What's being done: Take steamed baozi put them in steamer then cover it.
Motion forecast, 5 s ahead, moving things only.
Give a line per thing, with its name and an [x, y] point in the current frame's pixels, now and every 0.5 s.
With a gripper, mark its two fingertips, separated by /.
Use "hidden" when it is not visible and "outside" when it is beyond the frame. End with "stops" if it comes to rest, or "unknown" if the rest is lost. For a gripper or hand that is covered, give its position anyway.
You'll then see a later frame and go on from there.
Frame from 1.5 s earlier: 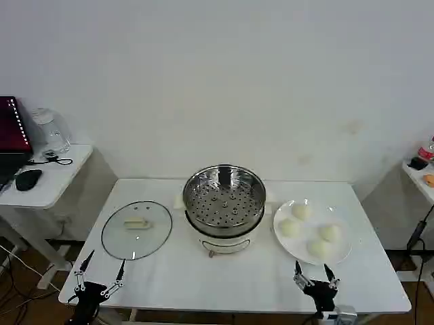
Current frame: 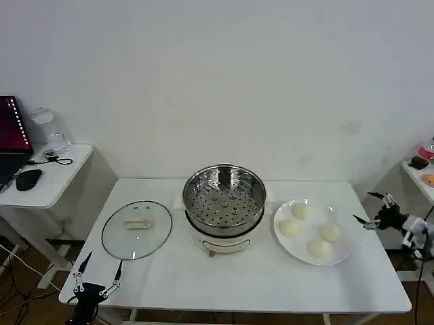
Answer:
robot's left gripper: [96, 252]/[122, 259] [102, 253]/[128, 260] [98, 256]/[125, 263] [94, 251]/[122, 258] [92, 243]/[120, 249] [89, 241]/[117, 247] [89, 244]/[118, 249] [90, 245]/[118, 251] [90, 246]/[119, 253] stops
robot's right gripper: [350, 209]/[361, 190] [335, 207]/[338, 186] [319, 213]/[315, 193] [319, 219]/[312, 201] [315, 220]/[308, 203] [307, 221]/[300, 203] [305, 221]/[299, 204] [306, 224]/[300, 207] [305, 221]/[300, 207] [305, 220]/[301, 207] [307, 209]/[302, 196]

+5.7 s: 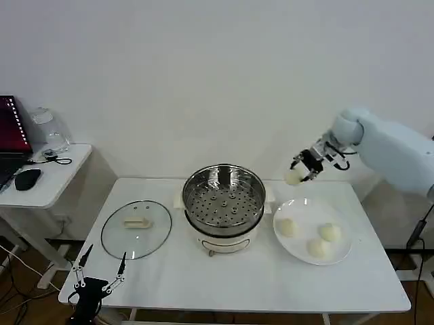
white baozi: [294, 177] [262, 177] [238, 184] [229, 186] [226, 187] stops
robot's right gripper: [291, 180]/[280, 168] [260, 184]/[246, 176] [241, 191]/[226, 185] [234, 190]/[220, 185] [235, 189]/[216, 181] [243, 179]/[226, 166] [284, 180]/[272, 162] [300, 211]/[290, 192] [300, 228]/[292, 210] [293, 236]/[286, 218] [290, 237]/[284, 220]

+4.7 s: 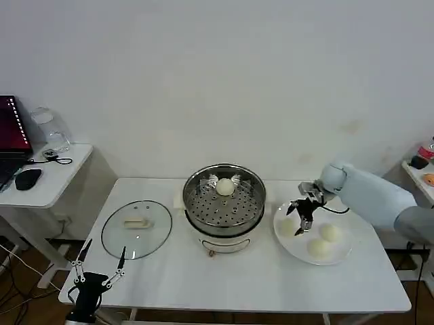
white baozi: [290, 227] [290, 227] [290, 227] [291, 225] [290, 214] [266, 202] [242, 190] [216, 193] [207, 202] stops
robot's right gripper: [291, 237]/[285, 219] [289, 238]/[283, 221] [289, 239]/[284, 222] [292, 235]/[286, 220] [297, 215]/[292, 200] [280, 196]/[274, 179] [236, 197]/[232, 180] [212, 208]/[209, 192] [204, 214]/[201, 198] [205, 211]/[202, 192] [229, 203]/[226, 183]

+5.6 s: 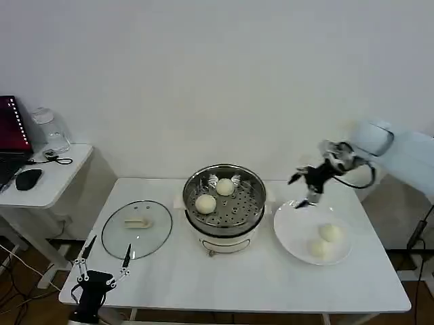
white baozi: [318, 248] [318, 248] [318, 248] [318, 248] [318, 248] [318, 247] [315, 229] [302, 205] [270, 190] [243, 202] [234, 216]
robot's right gripper: [304, 217]/[297, 196] [324, 242]/[315, 222] [324, 252]/[314, 233] [323, 257]/[312, 239] [321, 260]/[311, 242] [320, 257]/[312, 243] [319, 243]/[311, 229] [302, 204]/[291, 190] [268, 195]/[252, 184] [245, 214]/[228, 208] [241, 229]/[223, 224]

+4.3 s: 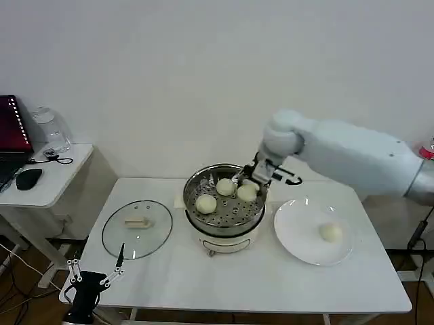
white baozi: [248, 193] [235, 215] [231, 218] stops
white baozi: [330, 232] [330, 232] [330, 232] [330, 232] [330, 232] [330, 232] [330, 232] [330, 232] [330, 232] [331, 231] [331, 219]
robot's left gripper: [93, 237]/[124, 244] [93, 237]/[123, 243] [94, 237]/[125, 244] [98, 236]/[128, 243] [101, 232]/[132, 240] [104, 232]/[134, 240] [103, 231]/[133, 239] [101, 233]/[131, 241] stops
robot's right gripper: [251, 204]/[234, 196] [244, 225]/[226, 220] [244, 228]/[222, 222] [242, 207]/[221, 199] [271, 195]/[256, 178] [320, 213]/[312, 193] [336, 235]/[330, 215] [330, 241]/[325, 222] [330, 246]/[325, 227] [330, 243]/[327, 228] [330, 230]/[327, 215]

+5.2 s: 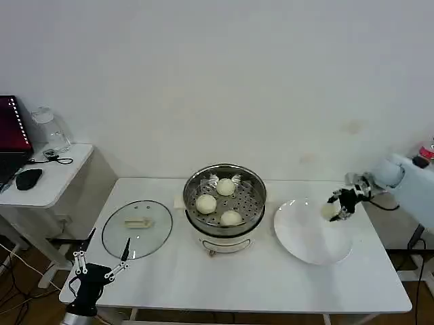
white baozi: [330, 211] [302, 186] [260, 178] [253, 188] [249, 194] [248, 196] [247, 199] stops
robot's right gripper: [327, 219]/[324, 204] [293, 195]/[290, 178] [256, 190]/[251, 173] [250, 200]/[244, 185] [249, 205]/[243, 190] [249, 208]/[242, 189] [247, 202]/[240, 183] [247, 176]/[248, 155] [278, 132]/[295, 119] [320, 134]/[342, 131] [341, 176]/[365, 179]

